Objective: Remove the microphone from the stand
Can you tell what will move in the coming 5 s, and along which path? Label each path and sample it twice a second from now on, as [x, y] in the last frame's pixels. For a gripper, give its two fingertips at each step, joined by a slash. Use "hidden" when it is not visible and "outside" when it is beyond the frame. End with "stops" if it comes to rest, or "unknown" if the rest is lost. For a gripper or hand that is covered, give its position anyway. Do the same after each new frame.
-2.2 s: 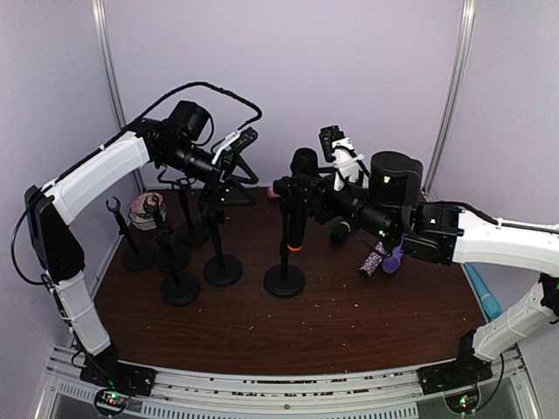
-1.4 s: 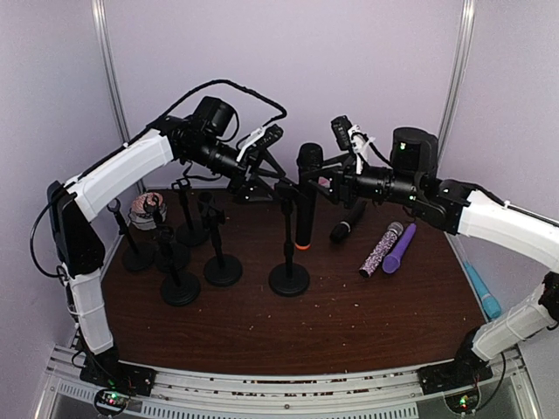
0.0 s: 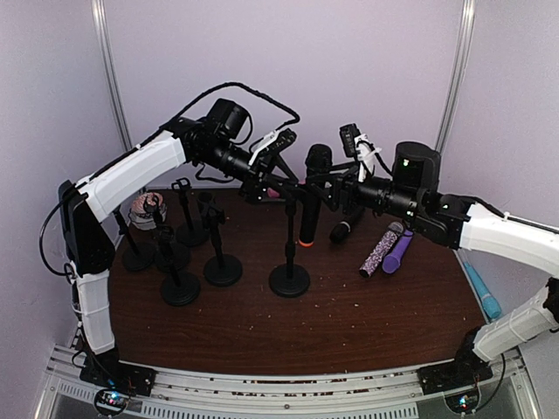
black microphone with orange end: [313, 194] [315, 192] [326, 184] [347, 207] [364, 226] [362, 233] [348, 238] [339, 237] [330, 237] [325, 236] [325, 236]
black microphone with white band: [349, 222] [349, 222] [349, 222] [349, 222] [349, 222] [346, 221] [331, 216] [319, 207] [309, 198] [304, 195] [303, 195]
robot's left gripper: [297, 184]/[292, 203] [295, 188]/[293, 196] [295, 187]/[294, 194] [293, 179]/[292, 205] [270, 176]/[273, 203] [264, 178]/[268, 204] [262, 177]/[267, 203] [254, 173]/[261, 196] [246, 168]/[255, 189] [241, 164]/[250, 183] [239, 163]/[248, 183]
robot's right gripper: [307, 180]/[322, 171] [305, 179]/[317, 172] [318, 167]/[330, 161] [367, 169]/[379, 174] [363, 202]/[375, 208] [363, 215]/[379, 222] [360, 206]/[387, 219] [362, 165]/[389, 178] [307, 241]/[340, 230] [274, 251]/[303, 239] [285, 246]/[293, 243]

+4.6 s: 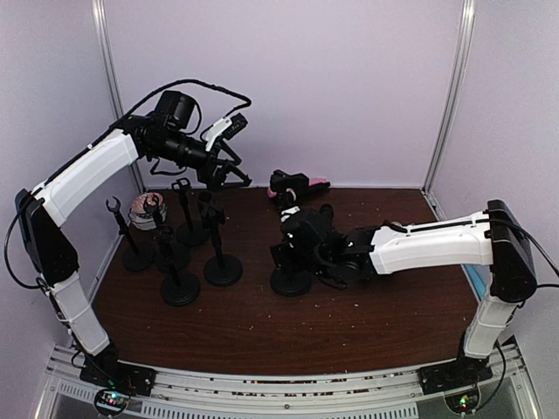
black microphone stand with round base: [290, 238] [289, 237] [294, 236] [295, 236] [290, 236] [290, 226] [291, 218] [291, 218] [290, 218] [290, 204] [283, 195]
robot's left gripper: [240, 163]/[249, 183] [240, 164]/[248, 183] [245, 176]/[251, 193] [247, 178]/[252, 195] [246, 180]/[251, 197] [243, 187]/[247, 205] [242, 195]/[246, 212] [240, 193]/[243, 211] [238, 193]/[240, 212] [237, 196]/[239, 213] [259, 210]/[258, 226]
robot's right gripper: [275, 252]/[303, 241] [289, 244]/[291, 243] [297, 197]/[300, 197] [287, 254]/[312, 248] [281, 254]/[299, 247] [288, 242]/[290, 241] [285, 236]/[308, 231] [277, 232]/[300, 226] [285, 225]/[295, 222] [287, 220]/[294, 217] [278, 192]/[284, 191]

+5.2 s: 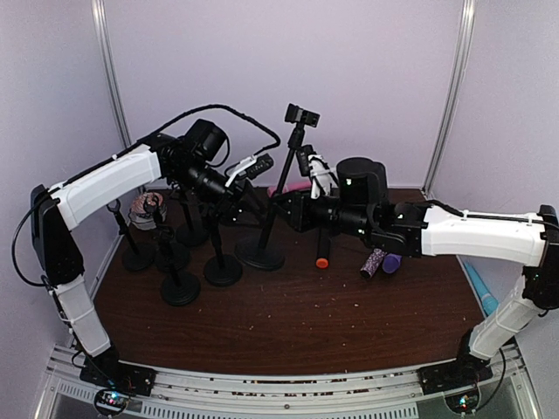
black microphone stand with round base: [276, 198] [273, 196] [276, 191] [275, 188] [273, 183] [271, 178] [266, 171] [266, 166] [263, 182] [264, 192] [265, 202]
robot's left gripper: [266, 213]/[265, 226] [269, 223]/[268, 229] [269, 228]/[268, 229] [269, 223]/[269, 225] [269, 221]/[269, 223] [268, 218]/[268, 220] [264, 212]/[262, 214] [264, 203]/[263, 205] [264, 196]/[264, 198] [264, 199]/[264, 202] [262, 197]/[262, 207]
robot's right gripper: [272, 200]/[279, 199] [269, 197]/[275, 197] [270, 192]/[277, 192] [270, 177]/[286, 181] [267, 183]/[277, 185] [264, 180]/[272, 181] [255, 167]/[258, 166] [264, 166]/[281, 171] [262, 172]/[286, 176] [260, 167]/[270, 169] [261, 178]/[269, 179]

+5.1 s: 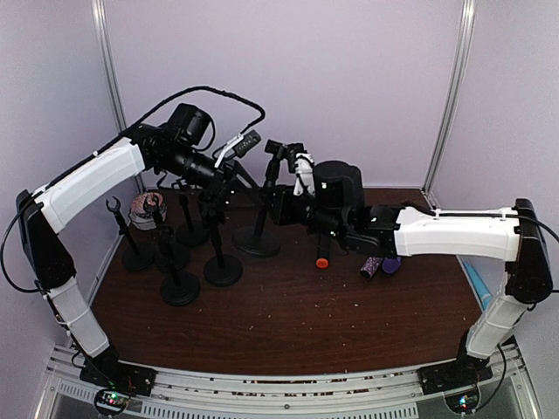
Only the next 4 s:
black microphone stand with round base: [266, 205] [260, 218] [253, 225] [253, 227] [258, 231] stops
robot's left gripper: [258, 191]/[260, 207] [210, 174]/[218, 186] [193, 173]/[203, 184] [190, 176]/[201, 187] [185, 177]/[196, 189] [154, 196]/[173, 212] [140, 203]/[167, 214] [129, 214]/[157, 223] [127, 213]/[155, 222]
robot's right gripper: [263, 192]/[271, 192] [255, 220]/[263, 218] [249, 215]/[257, 213] [249, 220]/[257, 218] [240, 243]/[272, 231] [286, 226]/[326, 214] [419, 211]/[454, 221] [449, 225]/[481, 239] [432, 222]/[463, 230]

